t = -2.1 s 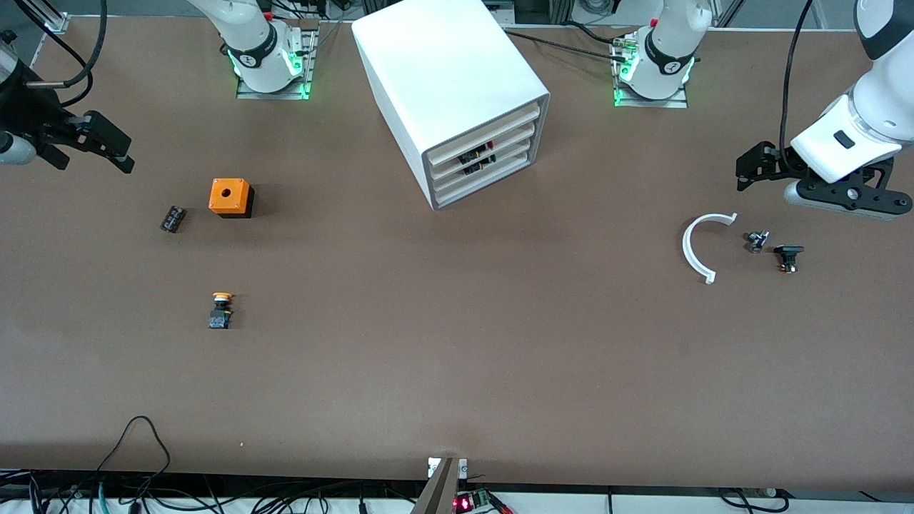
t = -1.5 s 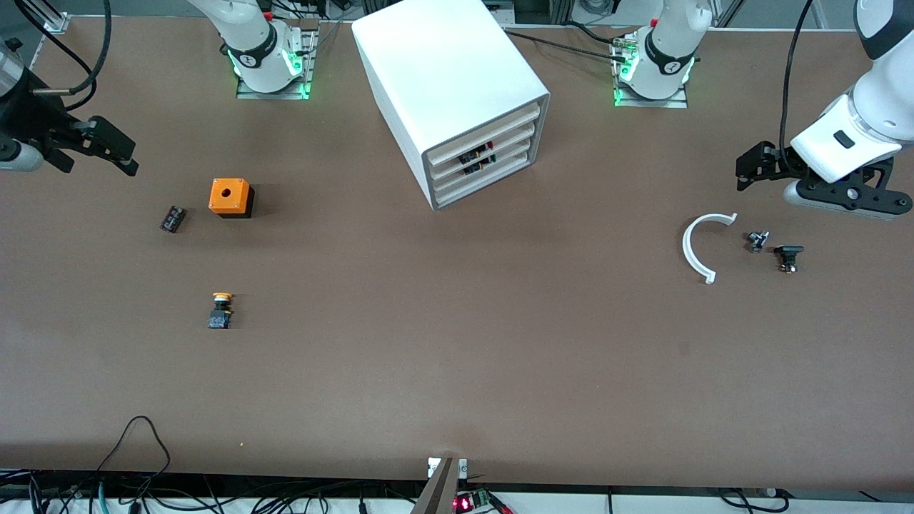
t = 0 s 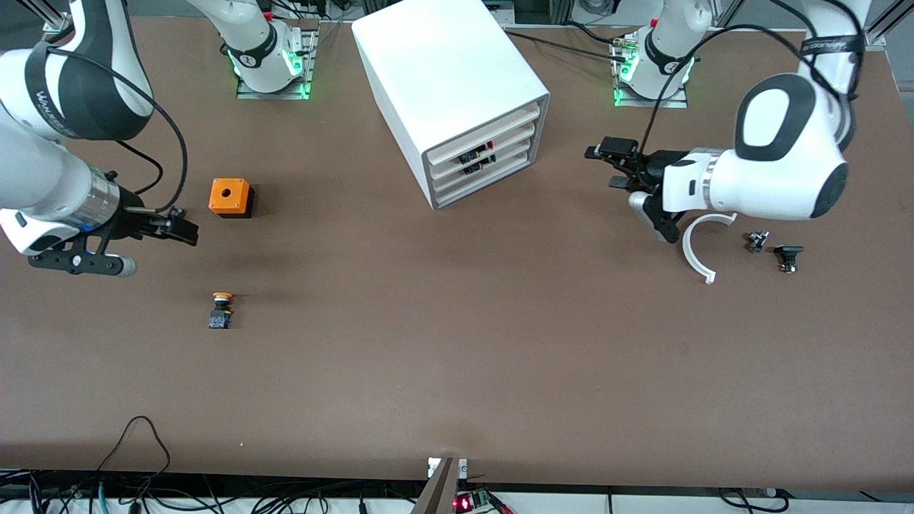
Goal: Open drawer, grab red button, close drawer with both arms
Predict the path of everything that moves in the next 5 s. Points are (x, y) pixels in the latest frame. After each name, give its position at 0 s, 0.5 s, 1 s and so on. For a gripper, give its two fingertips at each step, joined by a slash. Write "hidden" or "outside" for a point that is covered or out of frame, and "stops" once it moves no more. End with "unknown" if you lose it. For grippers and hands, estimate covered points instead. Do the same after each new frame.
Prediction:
red push button: (476, 151) (476, 151) (476, 151) (476, 151) (476, 152) (478, 153) (488, 169) (501, 190) (506, 197) stops
white drawer: (481, 143) (481, 143) (481, 143) (481, 143) (482, 144) (482, 145) (488, 156) (495, 168) (498, 173) stops
robot's left gripper: (584, 153)/(606, 180) (541, 147)/(556, 173) (526, 140)/(536, 163) (512, 137)/(517, 155) (503, 130)/(506, 143) (503, 135)/(504, 137) (516, 155)/(517, 157) (531, 177)/(531, 179) (535, 186)/(537, 191) (545, 190)/(553, 208) (572, 178)/(592, 198)
robot's right gripper: (145, 236)/(194, 242) (186, 239)/(232, 254) (226, 237)/(270, 259) (251, 238)/(291, 265) (277, 237)/(314, 269) (298, 237)/(332, 271) (340, 237)/(372, 273) (408, 232)/(434, 269) (458, 209)/(483, 245) (484, 199)/(507, 233) (491, 189)/(514, 222)

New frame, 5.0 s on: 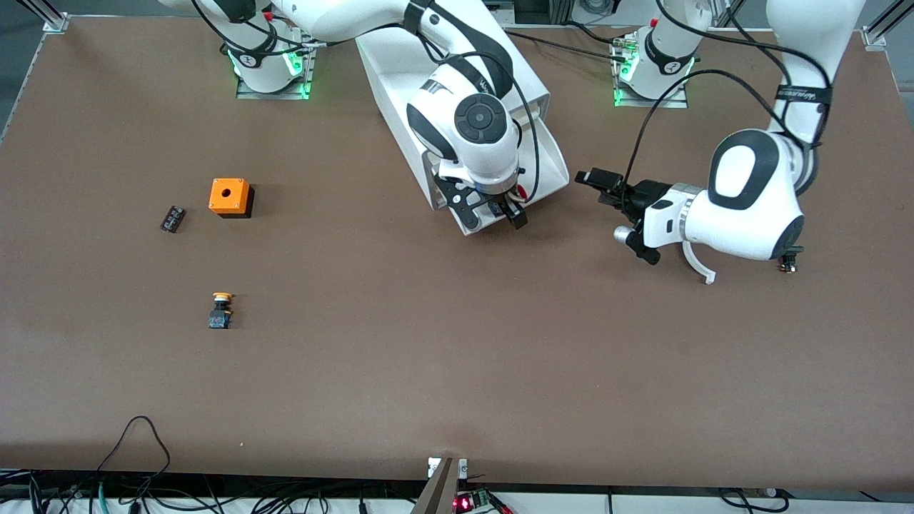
red push button: (507, 198) (507, 198) (504, 198) (504, 197) (465, 231) (397, 267) (322, 296) (281, 310) (264, 314) (257, 314) (254, 312)
white drawer: (500, 174) (500, 174) (497, 171) (497, 171) (497, 171) (497, 171) (497, 171) (497, 171) (490, 161) (485, 152) (483, 148)
robot's left gripper: (575, 177)/(596, 196) (620, 165)/(657, 182) (663, 169)/(710, 185) (689, 174)/(745, 188) (673, 206)/(731, 214) (598, 238)/(647, 233) (530, 239)/(571, 228) (508, 232)/(546, 219) (489, 207)/(526, 194) (472, 181)/(508, 169) (467, 174)/(503, 162)
robot's right gripper: (491, 189)/(514, 221) (491, 186)/(513, 214) (495, 194)/(506, 208) (499, 191)/(510, 205) (464, 222)/(479, 234) (386, 274)/(404, 283) (308, 304)/(328, 307) (269, 315)/(288, 315) (253, 320)/(270, 318) (250, 316)/(267, 314) (233, 318)/(261, 315)

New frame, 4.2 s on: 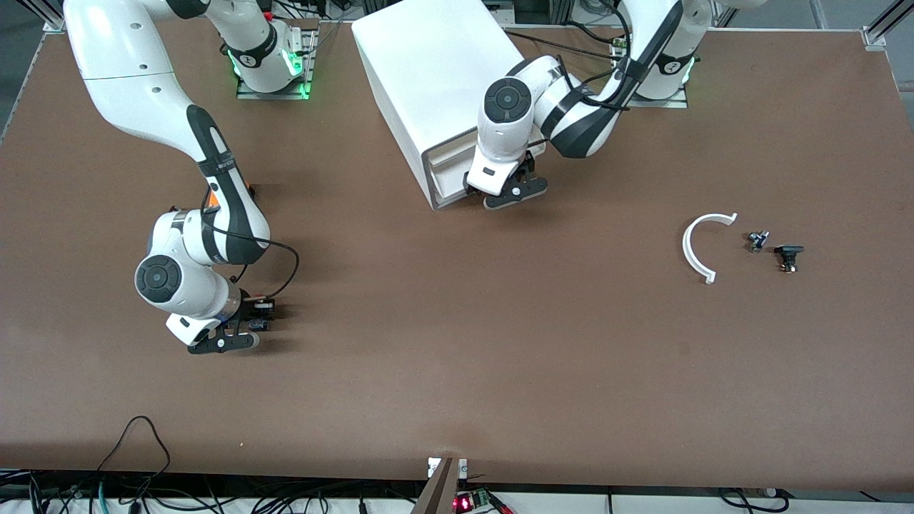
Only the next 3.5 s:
robot's left gripper: (479, 193)/(515, 180) (467, 174)/(503, 162) (468, 174)/(504, 162) (473, 176)/(510, 163) (517, 184)/(560, 175) (604, 200)/(655, 201) (722, 192)/(780, 203) (748, 188)/(808, 197)
robot's right gripper: (250, 318)/(268, 316) (244, 315)/(262, 314) (220, 322)/(260, 319) (189, 319)/(233, 316) (154, 282)/(203, 280) (114, 243)/(166, 244) (98, 200)/(153, 202) (103, 182)/(156, 191)

